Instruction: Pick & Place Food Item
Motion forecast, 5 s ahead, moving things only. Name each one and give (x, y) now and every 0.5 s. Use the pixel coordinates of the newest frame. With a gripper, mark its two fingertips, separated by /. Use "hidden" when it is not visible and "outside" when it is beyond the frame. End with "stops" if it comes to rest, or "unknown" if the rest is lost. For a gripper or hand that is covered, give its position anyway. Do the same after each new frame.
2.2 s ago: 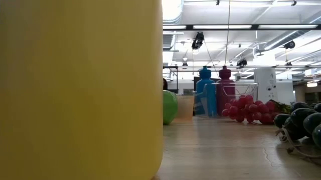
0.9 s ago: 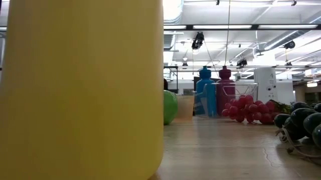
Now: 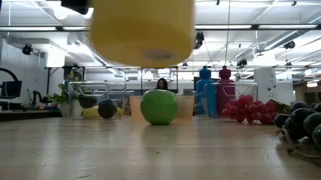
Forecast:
yellow bottle: (143, 15) (185, 8) (203, 10) (219, 30) (236, 59) (240, 75) (241, 84) (242, 87) (241, 90) (239, 90) (237, 91)
robot's right gripper: outside outside outside outside (233, 33)/(235, 34) (236, 49)/(238, 49) (235, 55)/(238, 55) (236, 62)/(239, 62) stops

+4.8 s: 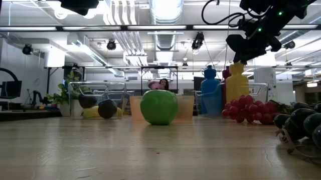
robot's right gripper: (234, 62)/(241, 62) (234, 62)/(241, 61) (231, 55)/(237, 55) (228, 43)/(233, 45) (226, 29)/(228, 30) (242, 5)/(241, 6) (257, 13)/(255, 15) (259, 26)/(258, 28) (250, 52)/(248, 57) (246, 77)/(249, 79) (243, 98)/(247, 96)

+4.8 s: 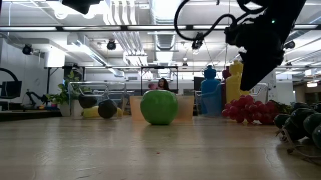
red grape bunch: (255, 111) (255, 111) (254, 111) (236, 78) (218, 46) (183, 20) (163, 9) (164, 9) (166, 9) (168, 10) (170, 10)
robot's left gripper: outside outside outside outside (95, 12)/outside (101, 9)/outside (122, 6)/outside (141, 16)/(136, 5) (142, 20)/(138, 4) (141, 24)/(138, 11) (142, 28)/(139, 18)
robot's right gripper: (242, 90)/(246, 90) (245, 103)/(248, 101) (246, 102)/(246, 102) (231, 85)/(231, 85) (209, 35)/(209, 35) outside outside outside outside outside outside

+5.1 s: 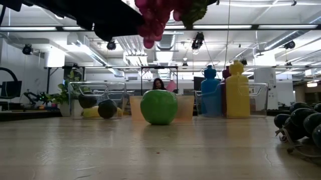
red grape bunch: (170, 10) (172, 11) (172, 12) (176, 18) (171, 34) (157, 36) (136, 31) (123, 23) (118, 42) (114, 61) (111, 76)
robot's left gripper: (144, 30)/(141, 21) (148, 26)/(146, 22) (147, 24)/(147, 24) (147, 24)/(147, 24) (147, 24)/(147, 24) (139, 23)/(139, 23) (123, 19)/(123, 19) (111, 13)/(111, 13) (110, 32)/(110, 32) (107, 53)/(107, 53) (104, 67)/(104, 67)

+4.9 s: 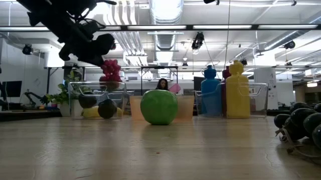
red grape bunch: (111, 75) (111, 78) (110, 85) (102, 105) stops
robot's left gripper: (104, 65)/(104, 65) (105, 70)/(105, 70) (104, 70)/(105, 70) (103, 70)/(107, 69) (107, 63)/(111, 61) (110, 53)/(110, 53) (105, 35)/(105, 35) (96, 11)/(96, 11) outside outside outside

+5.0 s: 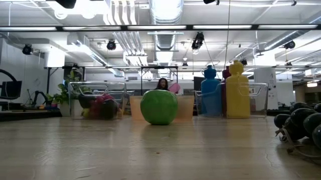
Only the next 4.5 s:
dark grape bunch: (303, 126) (303, 126) (303, 126) (303, 126) (303, 126) (303, 126) (303, 126) (303, 124) (303, 124) (291, 105)
robot's right gripper: outside outside outside (318, 23)/(318, 23) (320, 26)/(306, 36) (309, 63)/(281, 73) (313, 101)/(289, 104) (308, 122)/(288, 122) (300, 119)/(300, 119) (275, 81)/(275, 81)

